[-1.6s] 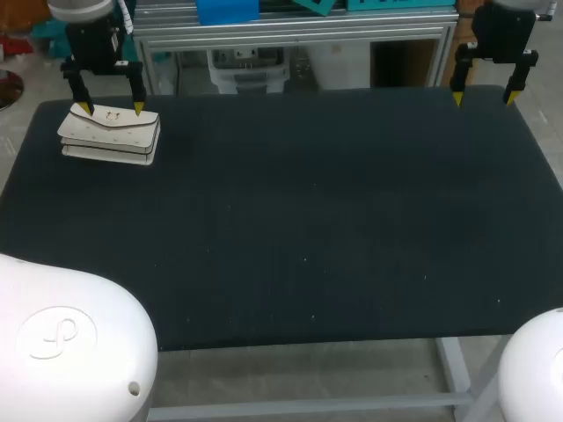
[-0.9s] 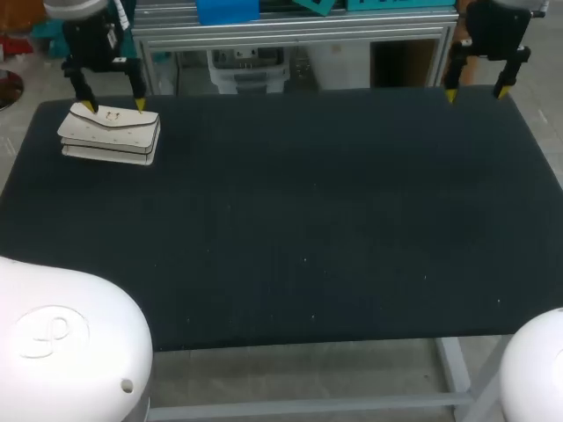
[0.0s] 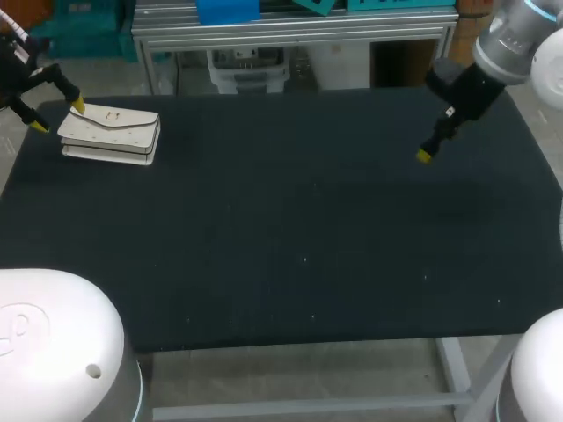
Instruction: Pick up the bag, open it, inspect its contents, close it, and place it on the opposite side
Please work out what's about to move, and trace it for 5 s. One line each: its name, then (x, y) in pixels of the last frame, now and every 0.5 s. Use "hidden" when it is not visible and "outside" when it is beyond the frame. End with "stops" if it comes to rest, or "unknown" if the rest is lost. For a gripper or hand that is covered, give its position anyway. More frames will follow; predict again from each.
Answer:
white handbag: (110, 134) (110, 134) (110, 134) (110, 134) (115, 137) (119, 139) (136, 145) (160, 154) (168, 159) (207, 181) (244, 191)
robot's left gripper: (61, 115) (61, 112) (53, 114) (63, 120) (66, 119) (73, 126) (97, 135) (127, 147) (127, 148) (165, 175) (204, 194)
robot's right gripper: (435, 143) (435, 157) (427, 166) (420, 172) (404, 182) (398, 187) (397, 190) stops

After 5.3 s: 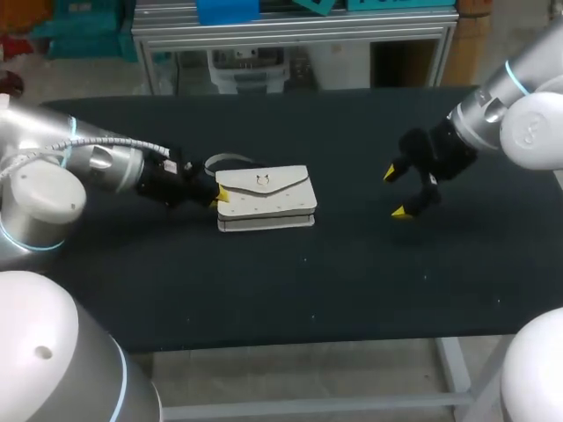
white handbag: (267, 197) (285, 202) (303, 207) stops
robot's left gripper: (223, 198) (246, 208) (258, 206) (244, 198) (217, 175) (205, 175) (203, 188) (206, 180) (232, 187) (234, 178) (245, 176)
robot's right gripper: (395, 193) (395, 193) (395, 193) (395, 193) (383, 183) (371, 183) (356, 192) (350, 196) (347, 198) (342, 195) (328, 206)

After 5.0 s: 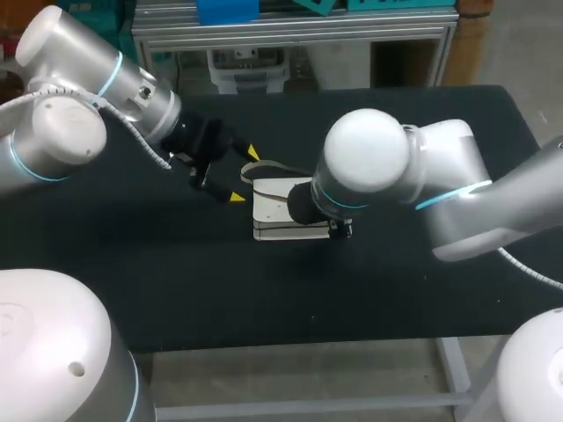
robot's left gripper: (245, 176) (249, 177) (251, 177) (253, 178) (261, 184) (270, 201) (277, 199) (280, 196) (280, 179) (278, 170) (275, 179)
robot's right gripper: (328, 206) (328, 205) (335, 206) (335, 207) (332, 215) (329, 218) stops

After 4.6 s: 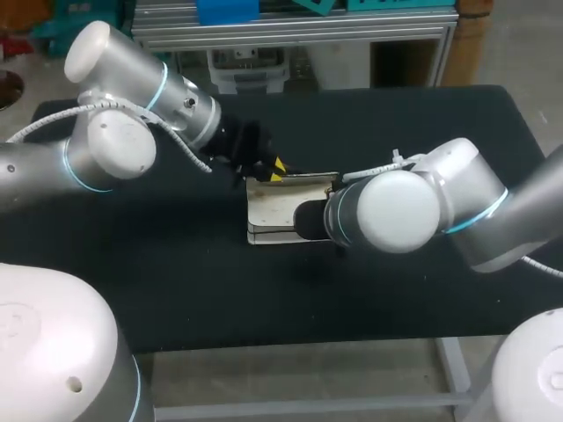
white handbag: (296, 208) (296, 208) (296, 208) (296, 208) (295, 205) (293, 198) (294, 189) (296, 182) (296, 178) stops
robot's left gripper: (278, 172) (276, 182) (282, 178) (280, 175) (280, 171) (279, 158) (278, 146) (277, 140) (278, 132) stops
robot's right gripper: (328, 218) (328, 218) (328, 218) (328, 218) (328, 218) (326, 211) (337, 196) (341, 186) (339, 167) (331, 155) (324, 152)

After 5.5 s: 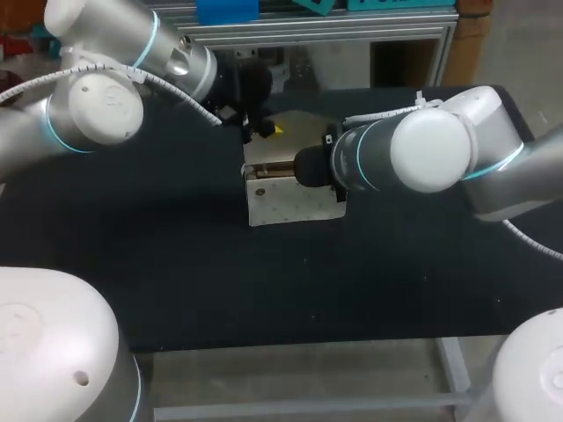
white handbag: (294, 171) (296, 173) (293, 174) (293, 175) (294, 176) (294, 176) (294, 178) (293, 183) (293, 190) (296, 191) (301, 190)
robot's left gripper: (277, 127) (278, 130) (276, 131) (276, 131) (276, 133) (277, 133) (277, 132) (277, 134) (278, 141) (282, 143) (287, 150)
robot's right gripper: (320, 162) (323, 166) (317, 165) (315, 168) (316, 168) (317, 168) (316, 162) (316, 154) (321, 158) (333, 184) (339, 205)

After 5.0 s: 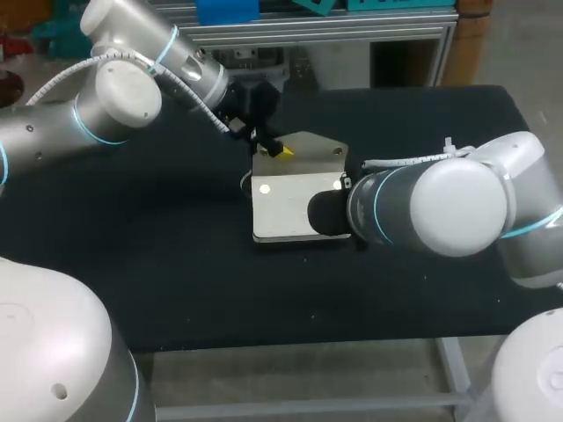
white handbag: (301, 190) (301, 195) (299, 198) (302, 199) (303, 200) (303, 198) (304, 206) (304, 209) (303, 212) stops
robot's left gripper: (287, 150) (287, 157) (285, 161) (289, 163) (289, 165) (289, 164) (289, 175) (288, 190) (284, 181) (285, 196) (286, 203)
robot's right gripper: (339, 205) (338, 220) (340, 228) (338, 224) (334, 219) stops

